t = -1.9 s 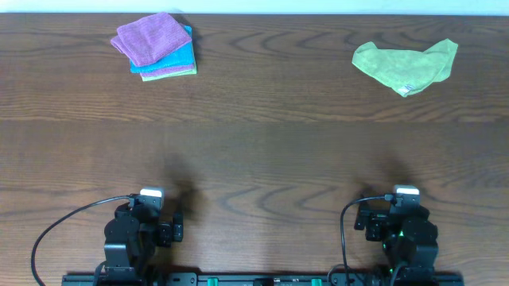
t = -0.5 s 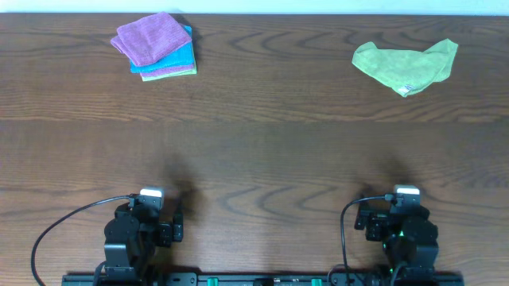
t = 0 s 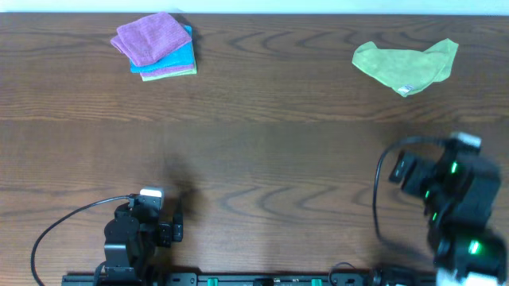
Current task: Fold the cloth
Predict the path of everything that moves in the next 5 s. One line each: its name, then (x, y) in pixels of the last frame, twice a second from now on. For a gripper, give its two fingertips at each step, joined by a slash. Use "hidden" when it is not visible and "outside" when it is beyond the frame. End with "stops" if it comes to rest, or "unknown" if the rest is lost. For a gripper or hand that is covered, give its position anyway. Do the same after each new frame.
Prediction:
green cloth: (406, 67) (406, 67) (406, 67) (406, 67) (406, 67) (405, 67) (401, 72) (380, 109) (289, 151) (279, 135) (270, 119)
robot's right gripper: (402, 147)/(447, 163) (424, 72)/(466, 89) (427, 57)/(463, 75) (426, 50)/(457, 71) (416, 67)/(436, 94) (415, 83)/(415, 83) (414, 70)/(414, 70) (367, 81)/(367, 81) (309, 131)/(309, 131) (268, 153)/(268, 153) (284, 68)/(305, 65)

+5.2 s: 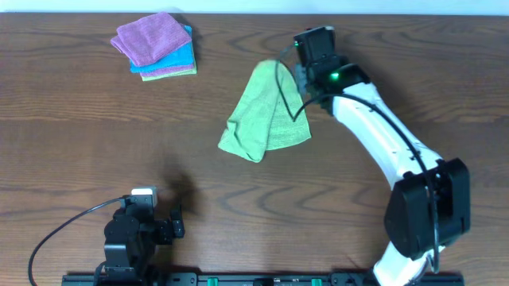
green cloth: (266, 114) (266, 114) (266, 114) (266, 114) (266, 114) (266, 114) (266, 114) (266, 114) (266, 114) (263, 112) (245, 103)
robot's left gripper: (143, 201)/(180, 201) (159, 198)/(192, 199) (168, 142)/(202, 137) (207, 130)/(227, 109) (236, 140)/(255, 119) (232, 139)/(254, 119) (246, 132)/(246, 132) (234, 140)/(252, 129) (234, 137)/(245, 133) (233, 128)/(234, 128) (198, 78)/(198, 78)
robot's right gripper: (308, 73)/(337, 71) (301, 92)/(332, 92) (300, 113)/(328, 117) (298, 113)/(325, 118) (298, 115)/(326, 120) (299, 117)/(326, 122) (299, 119)/(326, 123) (301, 140)/(329, 144) (299, 140)/(326, 144) stops

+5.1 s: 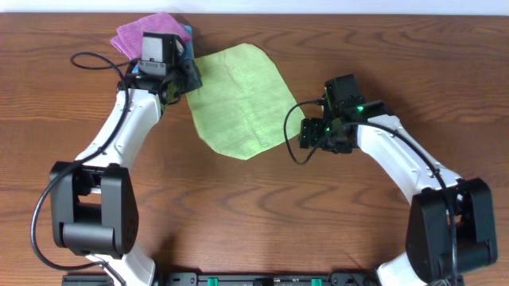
green cloth: (242, 101) (230, 98) (224, 96) (224, 96) (224, 96) (230, 99) (247, 107) (258, 112) (258, 112) (258, 113) (262, 112)
robot's left gripper: (191, 73)/(192, 73) (170, 63)/(193, 57) (165, 71)/(195, 62) (168, 87)/(199, 78) (174, 94)/(204, 84) (168, 104)/(201, 93) (175, 117)/(208, 105) (198, 155)/(224, 137) (217, 155)/(239, 135) (225, 144)/(247, 126) (243, 139)/(263, 121)
robot's right gripper: (297, 138)/(324, 143) (281, 136)/(309, 138) (276, 123)/(302, 125) (273, 119)/(296, 123) (263, 115)/(279, 118) (274, 126)/(274, 126) (294, 100)/(294, 100) (297, 102)/(297, 102) (297, 102)/(297, 102) (296, 106)/(296, 106) (297, 109)/(297, 109)

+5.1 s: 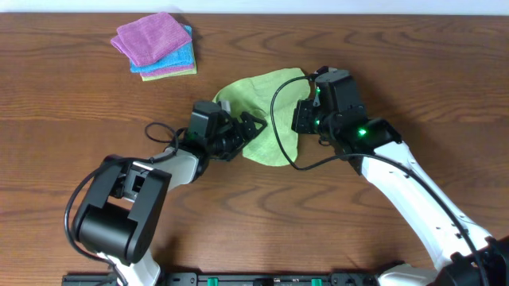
green cloth: (263, 112) (271, 114) (274, 113) (268, 113) (261, 116) (259, 123) stops
robot's left gripper: (248, 141)/(266, 124) (262, 142)/(275, 127) (258, 127)/(267, 110) (239, 82)/(241, 62) (206, 91)/(206, 72) (176, 90)/(173, 71) (204, 96)/(204, 87) (193, 136)/(212, 125) (179, 113)/(204, 104) (185, 113)/(210, 105) (190, 110)/(215, 103)
robot's right gripper: (297, 109)/(297, 109) (300, 113)/(300, 113) (301, 113)/(301, 113) (302, 114)/(302, 114) (303, 117)/(303, 117) (303, 117)/(303, 117) (302, 114)/(302, 114) (304, 116)/(304, 116) stops

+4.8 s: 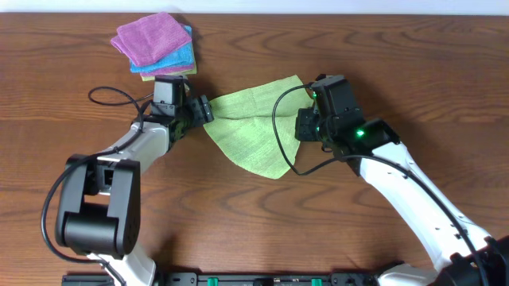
green cloth: (259, 124) (259, 124) (260, 124) (260, 121) (250, 111) (233, 125) (231, 127) stops
robot's left gripper: (186, 114)/(211, 106) (196, 113)/(218, 107) (199, 112)/(216, 107) (212, 111)/(212, 110) (194, 100)/(194, 99) (179, 119)/(180, 119) stops
robot's right gripper: (302, 118)/(302, 118) (302, 119)/(302, 119) (303, 119)/(303, 119) (305, 118)/(305, 118) (298, 88)/(298, 88) (278, 92)/(314, 91) (265, 137)/(297, 137) (257, 153)/(285, 153) (234, 163)/(259, 162) (236, 157)/(261, 155) (225, 151)/(249, 149)

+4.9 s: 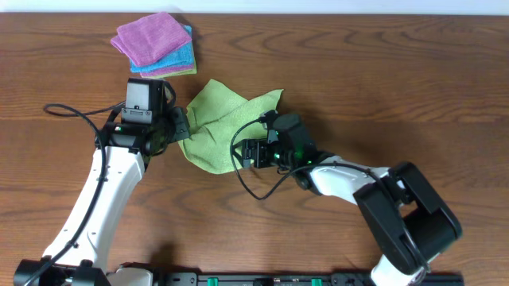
green cloth: (228, 128) (226, 130) (226, 130) (223, 126) (220, 122) (213, 117) (199, 114) (199, 115) (199, 118) (200, 121) (204, 126)
robot's left gripper: (179, 123)/(180, 123) (179, 123)/(180, 123) (179, 123)/(180, 123) (179, 123)/(180, 122) (179, 120)/(180, 120) (162, 115)/(162, 115) (140, 113)/(141, 113) (140, 113)/(140, 113) (139, 113)/(140, 113) (139, 113)/(140, 113) (146, 133)/(147, 133)
robot's right gripper: (230, 150)/(254, 147) (217, 163)/(238, 163) (214, 168)/(232, 166) (203, 151)/(217, 147) (182, 129)/(201, 128) (173, 122)/(195, 120) (177, 132)/(199, 130) (195, 120)/(219, 117) (188, 135)/(210, 131) (201, 144)/(201, 144) (238, 148)/(238, 148)

